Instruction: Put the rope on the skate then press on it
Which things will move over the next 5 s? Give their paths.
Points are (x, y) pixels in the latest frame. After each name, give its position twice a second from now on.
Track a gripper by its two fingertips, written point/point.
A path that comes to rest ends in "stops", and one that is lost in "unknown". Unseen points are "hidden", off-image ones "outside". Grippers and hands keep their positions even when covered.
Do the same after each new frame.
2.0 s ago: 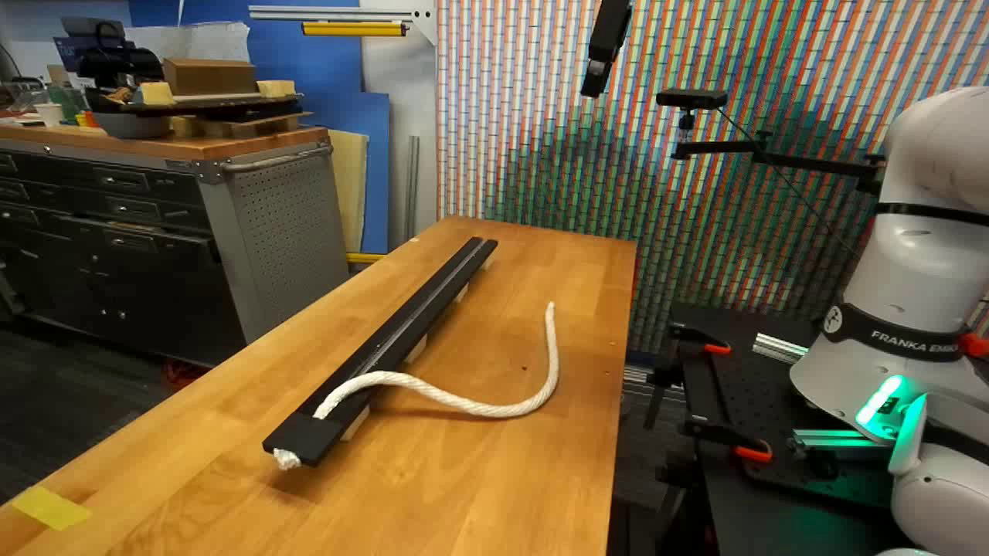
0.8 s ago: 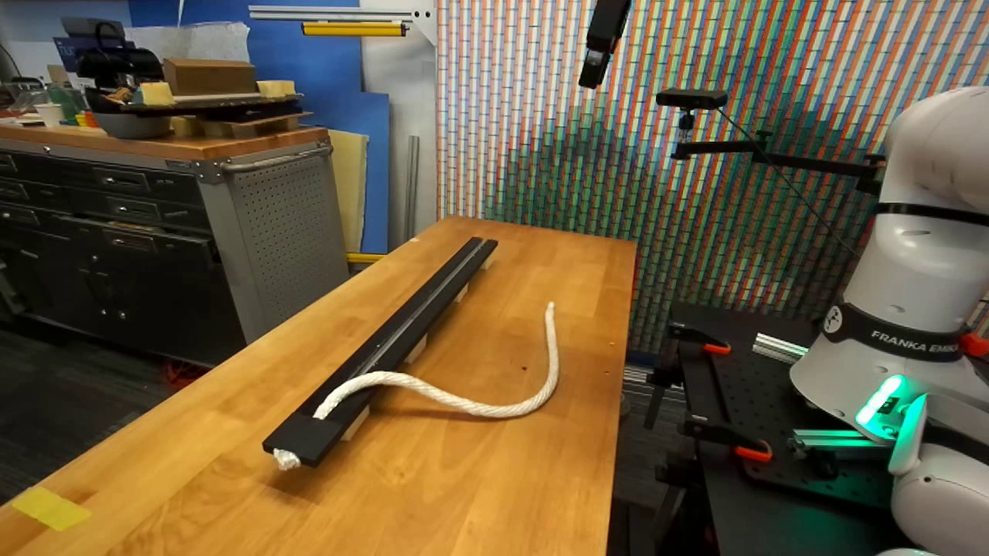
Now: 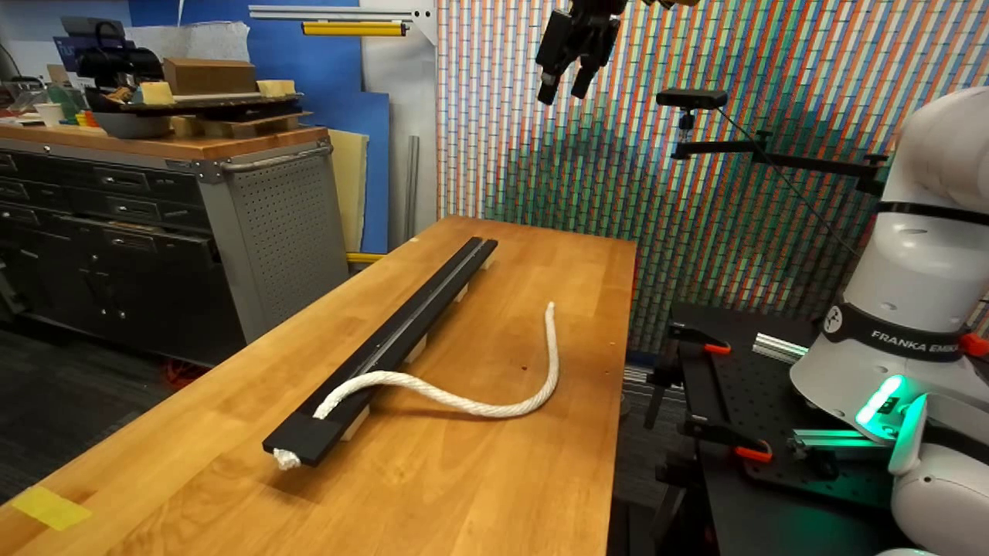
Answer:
gripper: (575, 96)/(545, 103) (576, 119)/(542, 129) (577, 123)/(543, 133) (583, 171)/(549, 182) (586, 205)/(548, 213) (565, 222)/(523, 226) (563, 243)/(521, 249) (562, 257)/(519, 262) (557, 264)/(514, 269) (553, 261)/(511, 265) (564, 275)/(519, 277)

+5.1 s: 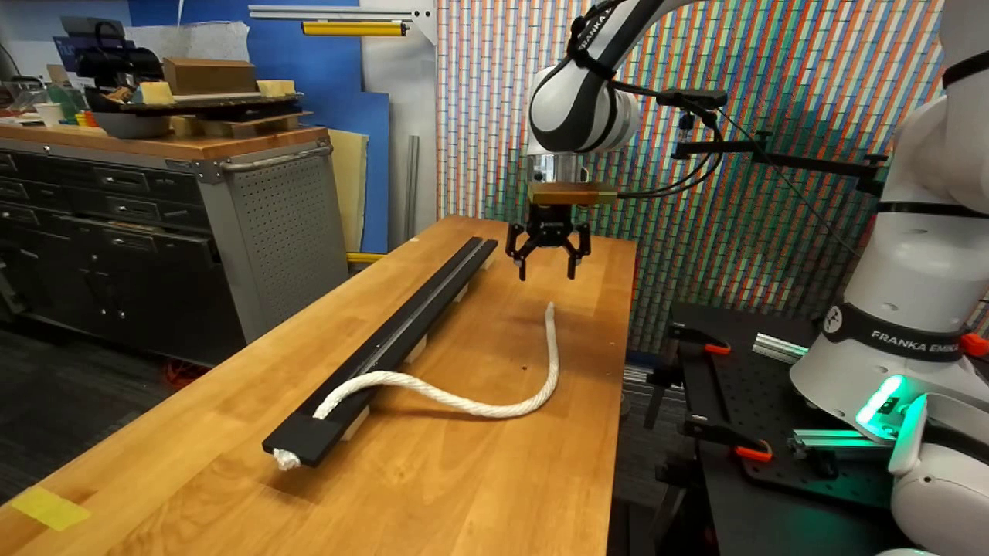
white rope: (445, 397) (445, 397) (445, 397) (445, 397) (445, 397) (445, 397) (445, 396) (445, 391) (445, 383) (442, 374) (438, 364)
gripper: (570, 278)/(525, 281) (573, 289)/(528, 289) (565, 302)/(521, 300) (561, 308)/(519, 305) (549, 310)/(528, 307) (539, 308)/(534, 307) (538, 306)/(533, 305) (539, 284)/(534, 284) (540, 258)/(535, 257) (531, 231)/(527, 230) (520, 203)/(515, 202)

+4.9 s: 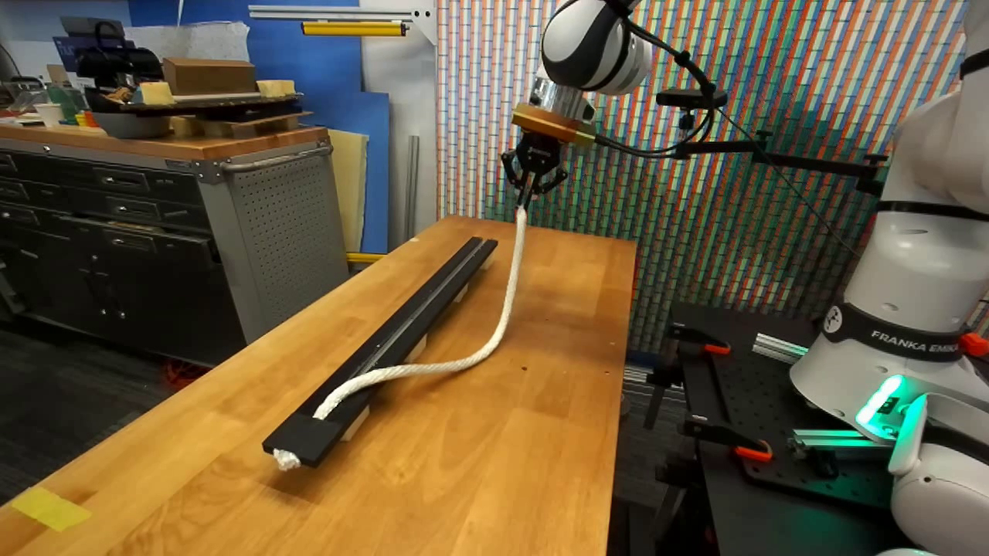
white rope: (439, 368) (435, 355) (431, 335) (427, 318) (427, 315) (425, 314) stops
gripper: (524, 210)/(519, 208) (510, 184)/(505, 182) (501, 153)/(496, 151) (492, 135)/(488, 132) (482, 146)/(478, 143) (470, 144)/(465, 141) (464, 148)/(459, 145) (461, 164)/(456, 162) (460, 163)/(455, 161) (464, 186)/(460, 185) (465, 193)/(461, 191)

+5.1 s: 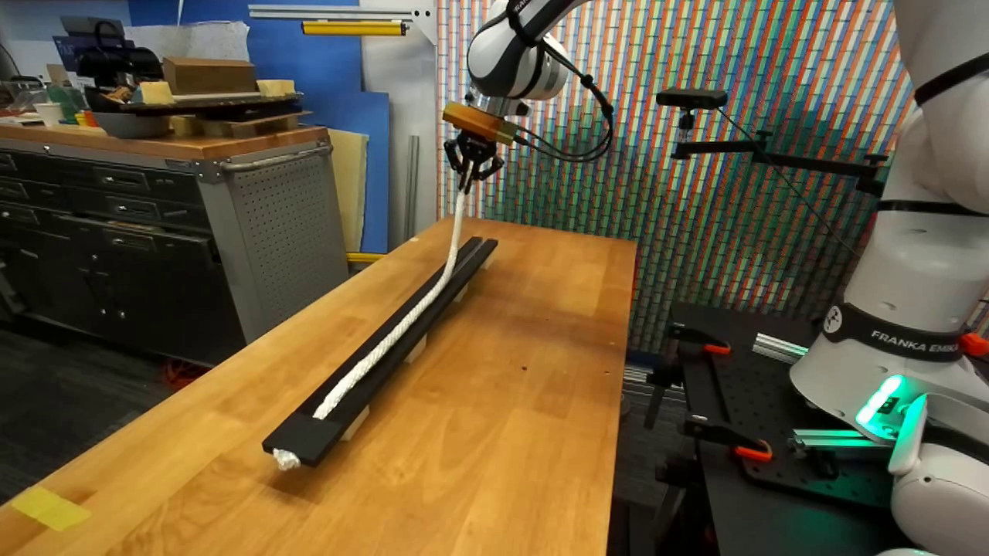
white rope: (419, 310) (418, 310) (414, 313) (411, 317) (408, 320) stops
gripper: (466, 193)/(462, 192) (468, 197)/(464, 195) (471, 209)/(467, 208) (478, 218)/(474, 216) (484, 227)/(480, 226) (488, 236)/(484, 235) (488, 237)/(484, 236) (486, 235)/(482, 234) (486, 236)/(482, 235) (496, 236)/(472, 229) (497, 229)/(463, 220)

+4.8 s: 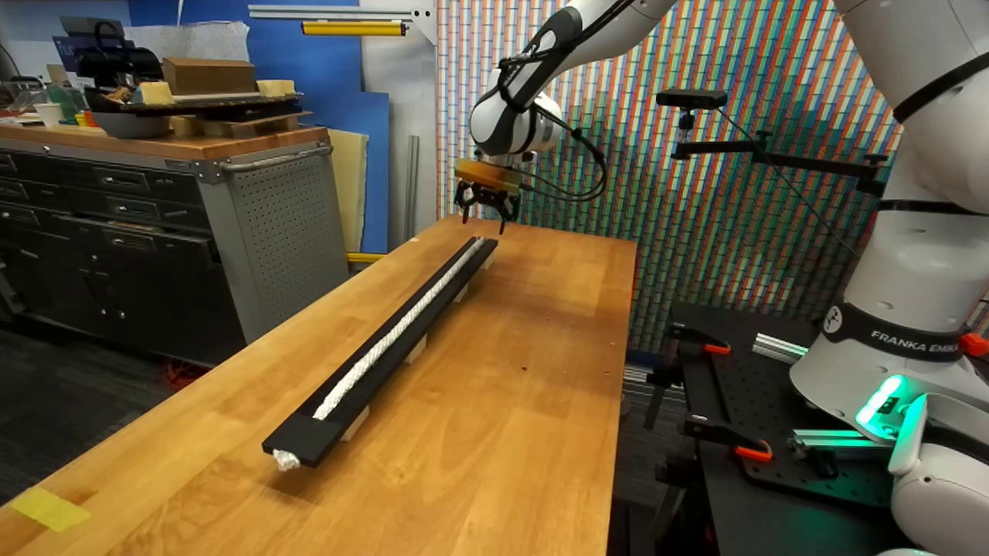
gripper: (500, 233)/(467, 224) (488, 217)/(451, 207) (496, 207)/(455, 204) (530, 214)/(492, 224) (546, 219)/(512, 236) (546, 220)/(512, 237) (521, 219)/(484, 234) (471, 217)/(426, 233) (420, 243)/(366, 260) (392, 275)/(335, 300) (380, 308)/(324, 342)

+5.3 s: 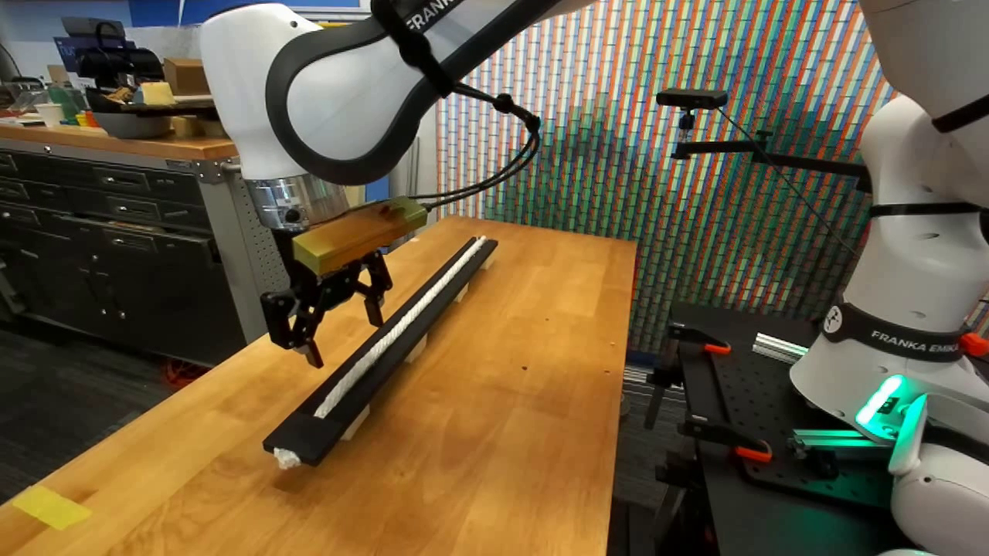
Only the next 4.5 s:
gripper: (376, 325)/(321, 362) (371, 337)/(318, 378) (371, 337)/(318, 378) (368, 345)/(315, 388) (339, 361)/(298, 392) (321, 382)/(314, 387) (330, 392)/(330, 392) stops

